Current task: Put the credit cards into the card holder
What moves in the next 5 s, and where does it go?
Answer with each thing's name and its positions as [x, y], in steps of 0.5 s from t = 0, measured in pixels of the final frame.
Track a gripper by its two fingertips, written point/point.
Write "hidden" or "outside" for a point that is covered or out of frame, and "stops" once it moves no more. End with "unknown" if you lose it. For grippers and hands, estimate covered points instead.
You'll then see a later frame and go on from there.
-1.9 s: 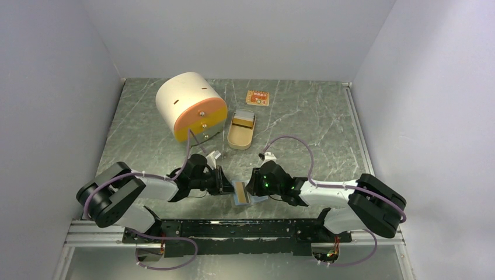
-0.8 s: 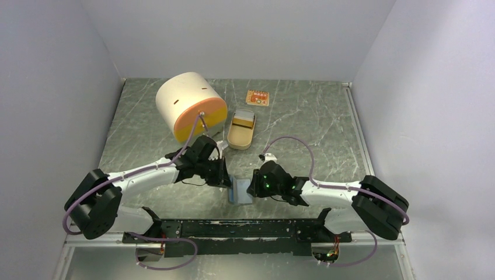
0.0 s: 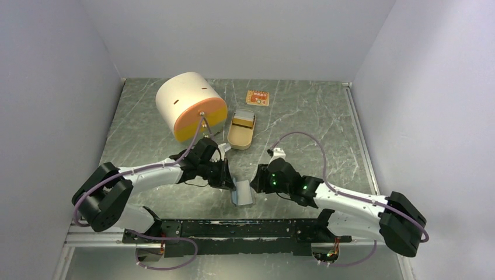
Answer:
gold credit card with black stripe: [243, 123] [243, 123] hidden hidden hidden hidden [242, 122] [243, 122] [249, 130] [252, 146] [248, 165]
robot's left gripper: [235, 189]/[235, 189] [229, 189]/[231, 189] [229, 191]/[229, 191] [228, 191]/[228, 191] [228, 192]/[228, 192] [228, 192]/[228, 192] [228, 192]/[228, 192] [228, 193]/[228, 193] [226, 193]/[226, 193] [224, 190]/[224, 190] [220, 192]/[222, 191]
robot's right gripper: [251, 183]/[259, 182] [252, 141]/[266, 137] [243, 122]/[255, 112] [243, 126]/[253, 113] [244, 123]/[252, 110] [244, 120]/[251, 109] [246, 118]/[249, 112] [246, 119]/[246, 119] [249, 125]/[249, 125] [257, 150]/[257, 150] [246, 181]/[246, 181]

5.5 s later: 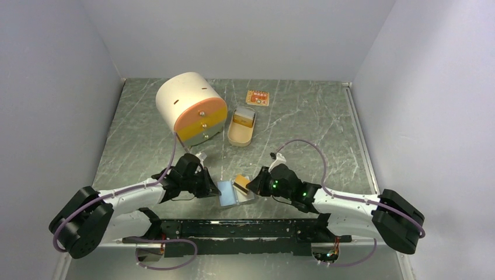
gold credit card with black stripe: [243, 184] [244, 187] [245, 190] [244, 192] [243, 193] [242, 193] [242, 194] [239, 197] [239, 199] [236, 200] [235, 200]
robot's right gripper: [247, 185]/[248, 185] [242, 196]/[248, 194] [245, 199]/[251, 197] [240, 194]/[247, 192] [238, 192]/[244, 192] [236, 189]/[243, 190] [239, 186]/[246, 188] [232, 186]/[239, 188] [235, 188]/[244, 189] [232, 191]/[239, 192] [237, 193]/[238, 193]

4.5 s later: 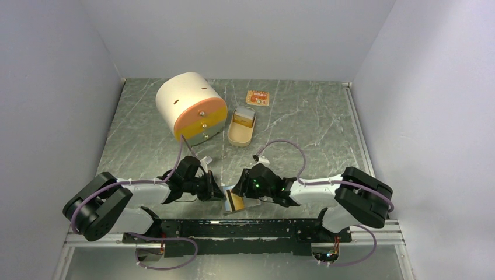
gold credit card with black stripe: [236, 200] [235, 200] [244, 196] [245, 194] [245, 195] stops
robot's right gripper: [232, 191]/[239, 192] [237, 193]/[238, 193] [250, 184]/[250, 184] [248, 187]/[248, 187] [248, 185]/[248, 185] [248, 186]/[248, 186] stops

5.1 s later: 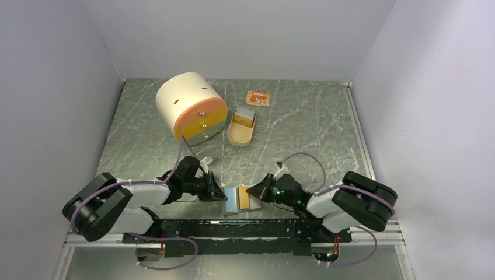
robot's left gripper: [226, 199]/[227, 198] [227, 199]/[228, 198] [228, 197]/[229, 197] [229, 197]/[229, 197] [232, 195]/[232, 195] [234, 195]/[234, 195] stops

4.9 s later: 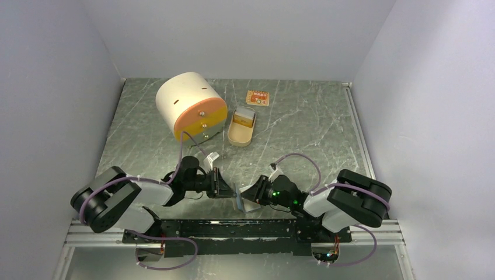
robot's right gripper: [241, 194]/[244, 195] [245, 192]/[250, 193] [244, 192]/[248, 194] [242, 192]/[248, 193] [252, 190]/[254, 190] [251, 190]/[254, 190] [256, 177]/[269, 177] [251, 135]/[269, 128] [242, 125]/[254, 113] [244, 124]/[253, 111] [245, 119]/[252, 111]

